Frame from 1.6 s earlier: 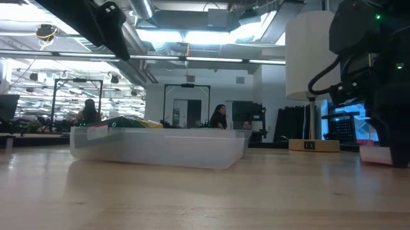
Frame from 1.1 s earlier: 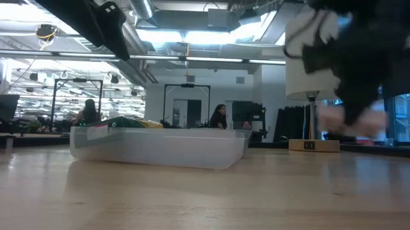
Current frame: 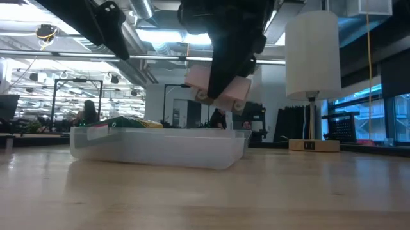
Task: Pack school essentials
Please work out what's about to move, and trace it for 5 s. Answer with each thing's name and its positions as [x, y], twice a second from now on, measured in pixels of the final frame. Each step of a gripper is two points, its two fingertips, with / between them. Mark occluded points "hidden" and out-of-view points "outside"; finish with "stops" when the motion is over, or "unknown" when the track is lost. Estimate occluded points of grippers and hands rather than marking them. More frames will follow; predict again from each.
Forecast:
small pink box: [217, 89] [212, 94] [206, 99] [202, 101] [188, 140] stops
robot's left gripper: [126, 59]/[102, 45] [126, 59]/[102, 45] [126, 59]/[102, 45] [126, 59]/[102, 45] [126, 59]/[102, 45] [126, 59]/[101, 46] [128, 59]/[105, 47] [112, 92]/[106, 87] [102, 126]/[107, 123] [103, 127]/[110, 125] [99, 134]/[106, 136]
robot's right gripper: [213, 98]/[216, 103] [211, 104]/[216, 110] [200, 101]/[208, 110] [196, 98]/[207, 110] [198, 97]/[209, 109] [264, 91]/[261, 103] [268, 94]/[271, 94] [279, 124]/[284, 117] [276, 142]/[284, 132] [278, 154]/[286, 143] [269, 156]/[276, 147]

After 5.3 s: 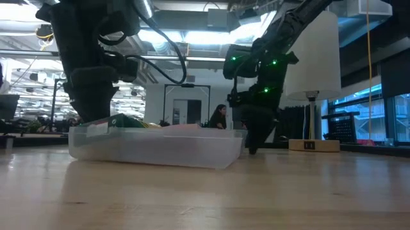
small pink box: [186, 139] [182, 138] [178, 137] [177, 137] [163, 136] [138, 134] [133, 134] [110, 130] [96, 129] [87, 128] [79, 127]
clear plastic pencil case with hinged lid: [157, 146] [152, 146] [147, 145] [145, 145] [129, 144] [120, 146] [116, 146] [105, 144] [101, 139] [97, 131] [92, 126]
green and yellow crayon box: [119, 130] [116, 130] [114, 130] [113, 130] [98, 129] [78, 128] [75, 128] [59, 125] [41, 125] [29, 124] [20, 123]
robot's left gripper: [97, 134]/[104, 136] [94, 135]/[100, 138] [92, 135]/[97, 138] [92, 135]/[96, 139] [96, 136]/[79, 140] [97, 137]/[64, 141] [96, 137]/[62, 141] [95, 137]/[62, 142] [91, 137]/[61, 142] [101, 116]/[76, 121] [106, 81]/[82, 79]
robot's right gripper: [252, 153]/[260, 147] [234, 148]/[241, 141] [233, 146]/[238, 139] [235, 151]/[240, 142] [239, 153]/[243, 146] [236, 152]/[238, 147] [226, 145]/[228, 146] [219, 137]/[217, 141] [214, 116]/[210, 123] [203, 96]/[197, 108] [194, 78]/[185, 90]

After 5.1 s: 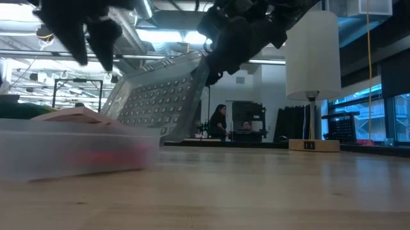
small pink box: [77, 127] [63, 125] [58, 125] [56, 125] [55, 125] [49, 124] [40, 124] stops
clear plastic pencil case with hinged lid: [92, 125] [86, 121] [85, 120] [85, 120] [85, 120] [86, 129] [87, 148] [91, 149] [91, 149] [92, 150] [95, 151]
green and yellow crayon box: [18, 123] [7, 123] [5, 123] [4, 123] stops
robot's left gripper: [108, 71]/[85, 66] [113, 35]/[100, 25] [142, 39]/[136, 37] [161, 62]/[147, 64] [155, 60]/[138, 60] [157, 64]/[140, 66] [152, 63]/[131, 65] [127, 72]/[105, 70] [79, 89]/[49, 87] [30, 128]/outside [30, 150]/outside
robot's right gripper: [193, 75]/[184, 87] [181, 50]/[168, 63] [178, 44]/[165, 57] [178, 45]/[166, 58] [178, 46]/[166, 58] [178, 46]/[166, 58] [176, 52]/[167, 62] [204, 121]/[198, 121] [229, 149]/[224, 148] [220, 158]/[216, 156] [217, 154]/[213, 157]

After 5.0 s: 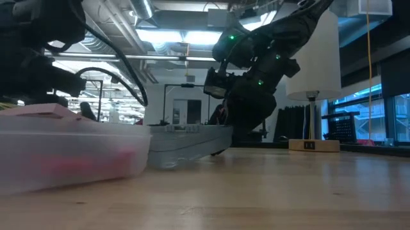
small pink box: [42, 125] [26, 123] [10, 122] [2, 123] hidden hidden hidden hidden hidden hidden [85, 131]
clear plastic pencil case with hinged lid: [95, 151] [91, 153] [86, 153] [75, 149] [59, 142] [54, 145] [56, 153] [56, 153] [59, 153] [80, 149] [94, 146]
green and yellow crayon box: [1, 123] hidden hidden hidden hidden hidden hidden hidden hidden [10, 123] [33, 127]
robot's left gripper: [30, 150]/outside [36, 151]/outside [36, 151]/outside [36, 151]/outside [42, 150]/outside [44, 149]/[2, 154] [39, 145]/outside [98, 103]/[65, 95] [106, 134]/[68, 129] [127, 138]/[106, 143] [138, 129]/[127, 135]
robot's right gripper: [217, 154]/[213, 157] [220, 163]/[212, 167] [240, 167]/[222, 166] [224, 153]/[204, 157] [201, 116]/[179, 130] [202, 117]/[182, 132] [209, 140]/[198, 146] [222, 147]/[210, 154] [231, 151]/[217, 158] [235, 153]/[221, 159] [233, 154]/[220, 159]

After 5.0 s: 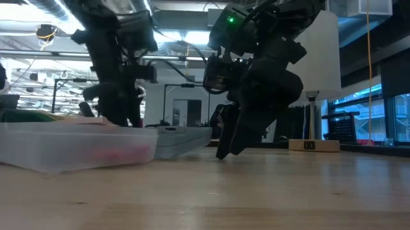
small pink box: [85, 131] [85, 131] [85, 131] [85, 131] [75, 130] [35, 129] hidden hidden hidden hidden hidden
clear plastic pencil case with hinged lid: [94, 146] [94, 146] [94, 146] [94, 146] [88, 145] [72, 144] [58, 139] [49, 128] [44, 118] [49, 111] [58, 104]
green and yellow crayon box: [33, 127] [33, 127] [33, 127] [33, 127] [23, 127] [5, 126] [3, 126] [2, 126] [2, 126] [7, 125] [8, 126]
robot's left gripper: [138, 129]/[127, 135] [119, 105]/[103, 103] [52, 108]/[28, 103] [41, 124]/[15, 120] [33, 142]/[11, 141] [29, 147]/[6, 147] [28, 150]/[6, 151] [29, 150]/[11, 150] [38, 149]/[24, 149] [78, 148]/[71, 150] [112, 122]/[104, 124]
robot's right gripper: [233, 154]/[220, 159] [221, 158]/[224, 157] [221, 155]/[222, 153] [219, 157]/[219, 156] [210, 155]/[211, 155] [191, 153]/[191, 153] [172, 135]/[172, 135] [150, 100]/[150, 100] [136, 74]/[136, 75] [137, 79]/[137, 79] [137, 81]/[137, 82]

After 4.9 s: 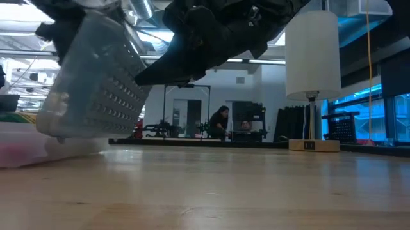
clear plastic pencil case with hinged lid: [59, 104] [56, 101] [47, 104] [32, 130] [32, 130] [56, 133] [100, 134] [127, 135] stops
robot's left gripper: [109, 131]/[102, 133] [109, 90]/[101, 93] [109, 44]/[102, 41] [80, 64]/[62, 53] [54, 113]/[22, 109] [86, 118]/[66, 116] [141, 117]/[128, 120] [140, 77]/[129, 71] [141, 64]/[130, 55] [138, 65]/[134, 64] [116, 44]/[114, 43]
robot's right gripper: [137, 81]/[137, 81] [132, 72]/[132, 72] [106, 67]/[106, 67] [117, 85]/[117, 85] [155, 87]/[155, 87] [191, 78]/[191, 78] [206, 69]/[206, 69] [214, 37]/[214, 37] [231, 10]/[231, 11] outside outside

